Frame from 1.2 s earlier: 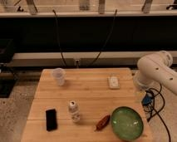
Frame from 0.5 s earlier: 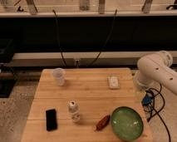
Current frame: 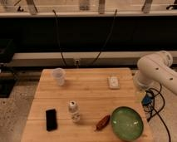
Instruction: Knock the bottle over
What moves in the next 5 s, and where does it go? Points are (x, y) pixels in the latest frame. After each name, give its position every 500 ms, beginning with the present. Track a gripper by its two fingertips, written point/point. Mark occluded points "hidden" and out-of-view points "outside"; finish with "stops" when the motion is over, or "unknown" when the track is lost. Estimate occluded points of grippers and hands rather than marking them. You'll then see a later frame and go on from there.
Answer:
robot's right gripper: (137, 102)/(131, 83) (134, 103)/(129, 83) (129, 103)/(123, 83) (122, 104)/(115, 84) (118, 104)/(110, 85) (113, 106)/(104, 87) (109, 107)/(100, 89) (105, 106)/(98, 93) (99, 101)/(97, 98) (90, 102)/(89, 100) (80, 104)/(79, 102)

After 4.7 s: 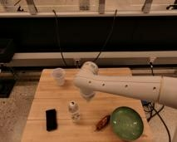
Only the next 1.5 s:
clear plastic bottle with white cap: (74, 112) (73, 113) (71, 114) (68, 116)
robot's right gripper: (85, 103)/(84, 101) (77, 105)/(75, 104) (73, 108)/(72, 106) (70, 109)/(69, 107)

